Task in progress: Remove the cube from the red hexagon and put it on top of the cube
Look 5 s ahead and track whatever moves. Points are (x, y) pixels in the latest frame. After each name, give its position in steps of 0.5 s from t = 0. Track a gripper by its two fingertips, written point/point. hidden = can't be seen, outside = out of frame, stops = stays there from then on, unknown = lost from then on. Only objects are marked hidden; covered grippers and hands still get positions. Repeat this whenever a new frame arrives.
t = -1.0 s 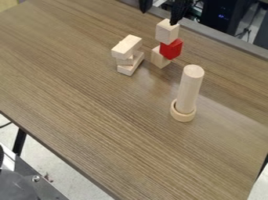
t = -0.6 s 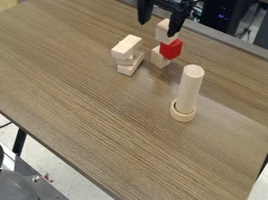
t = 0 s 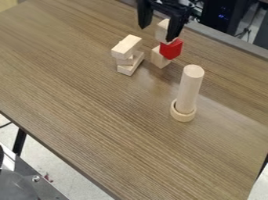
wooden cube: (167, 31) (167, 31) (167, 31) (164, 29) (161, 30) (163, 26) (163, 26) (163, 32) (162, 39) (161, 39) (159, 39)
red hexagon block: (171, 48) (171, 48) (171, 48) (171, 48) (170, 50) (176, 67) (180, 78) stops
black robot gripper: (142, 28)/(169, 41) (147, 25)/(172, 38) (149, 28)/(173, 40) (152, 30)/(169, 39) (150, 32)/(167, 40) (152, 27)/(168, 36) (152, 27)/(169, 36) (152, 34)/(168, 42) (152, 40)/(168, 49) (150, 40)/(166, 49) (149, 40)/(165, 48)

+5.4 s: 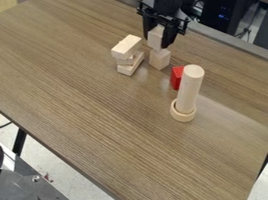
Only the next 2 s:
wooden cube: (158, 38) (162, 41) (163, 43) (162, 45) (162, 46)
black robot gripper: (147, 39)/(164, 48) (151, 42)/(167, 51) (152, 44)/(169, 54) (151, 45)/(169, 55) (151, 46)/(169, 56)

